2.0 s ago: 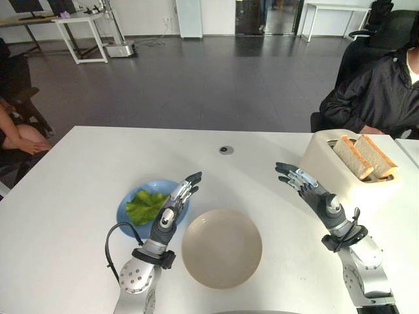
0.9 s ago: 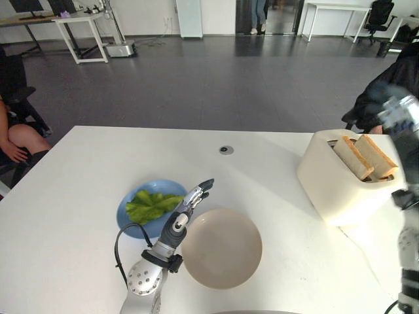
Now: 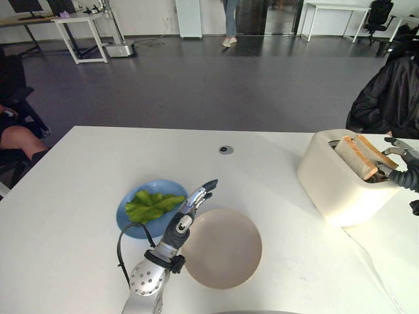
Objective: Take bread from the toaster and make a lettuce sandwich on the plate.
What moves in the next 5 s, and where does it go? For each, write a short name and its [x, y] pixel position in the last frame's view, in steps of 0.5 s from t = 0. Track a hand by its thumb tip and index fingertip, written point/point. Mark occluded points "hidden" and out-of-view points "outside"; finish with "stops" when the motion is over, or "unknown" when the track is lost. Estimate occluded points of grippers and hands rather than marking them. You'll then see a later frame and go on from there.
slice of white bread: [372, 159] [382, 113] [316, 169] [251, 226] [225, 249] [228, 250] [231, 252] [232, 253] [232, 253] [232, 253] [228, 257]
green lettuce leaf: [151, 206] [151, 206] [152, 206] [153, 205] [151, 201] [197, 228] [235, 240] [240, 235] [240, 235] [240, 236] [236, 240]
beige plate: [222, 249] [222, 249] [223, 249] [224, 250] [225, 250] [226, 251] [230, 252] [231, 252] [231, 252] [231, 252] [228, 256]
left robot hand: [187, 219]/[217, 180] [168, 203]/[185, 169] [159, 209]/[168, 183] [149, 215]/[150, 196] [139, 208]/[137, 191] [182, 229]/[184, 210] [220, 251]/[219, 218] [217, 249]/[213, 204] [227, 252]/[229, 228] [230, 256]/[233, 236] [225, 256]/[231, 239]
right robot hand: [377, 164]/[382, 152] [412, 110]/[409, 102] [337, 151]/[328, 139] [262, 192]/[246, 175] [238, 202]/[219, 181] [253, 192]/[236, 170] [260, 192]/[243, 170] [302, 176]/[286, 135] [335, 163]/[324, 117] [335, 164]/[325, 119] [332, 165]/[322, 121]

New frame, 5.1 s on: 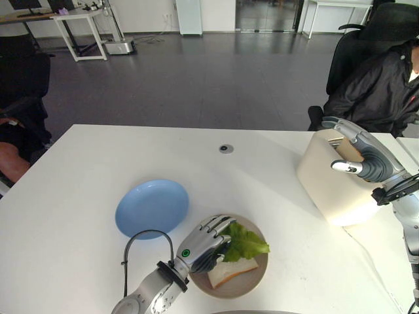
slice of white bread: [355, 163] [355, 163] [355, 163] [354, 163] [354, 162] [362, 151] [376, 133] [323, 169] [242, 230] [233, 247] [233, 247]
left robot hand: [223, 256]/[230, 239] [222, 256]/[226, 235] [208, 251]/[212, 213] [189, 239]/[197, 188] [192, 241]/[200, 191] [194, 243]/[201, 193] [195, 244]/[201, 194] [198, 259]/[203, 194] [207, 285]/[214, 202] [227, 310]/[245, 238] [215, 311]/[240, 260]
right robot hand: [331, 166]/[321, 121] [331, 165]/[321, 122] [346, 166]/[344, 132] [364, 165]/[369, 143] [357, 167]/[365, 144] [366, 155]/[372, 138] [385, 128]/[384, 122] [333, 160]/[326, 151] [249, 218]/[238, 201] [230, 229]/[221, 214] [233, 213]/[217, 203]

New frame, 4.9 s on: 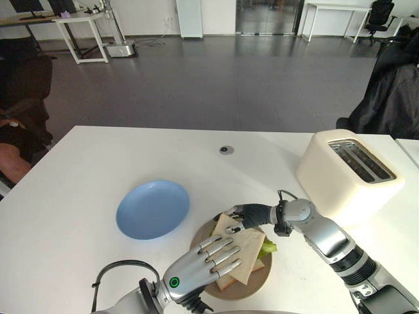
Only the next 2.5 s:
slice of white bread: [233, 260] [228, 253] [232, 251] [237, 236] [246, 179] [246, 179]
slice of white bread: [235, 248] [227, 241] [230, 241] [236, 226] [247, 170] [247, 170]
green lettuce leaf: [241, 240] [236, 234] [240, 233] [246, 220] [255, 169] [255, 169]
beige plate: [231, 258] [228, 252] [232, 250] [238, 234] [247, 176] [247, 176]
left robot hand: [213, 312]/[241, 261] [221, 309]/[234, 254] [210, 297]/[218, 268] [205, 270]/[210, 262] [228, 210]/[232, 194] [239, 242]/[240, 187]
right robot hand: [226, 230]/[215, 218] [264, 143]/[228, 145] [268, 226]/[248, 220] [268, 275]/[263, 265] [265, 213]/[256, 198] [293, 223]/[261, 186]

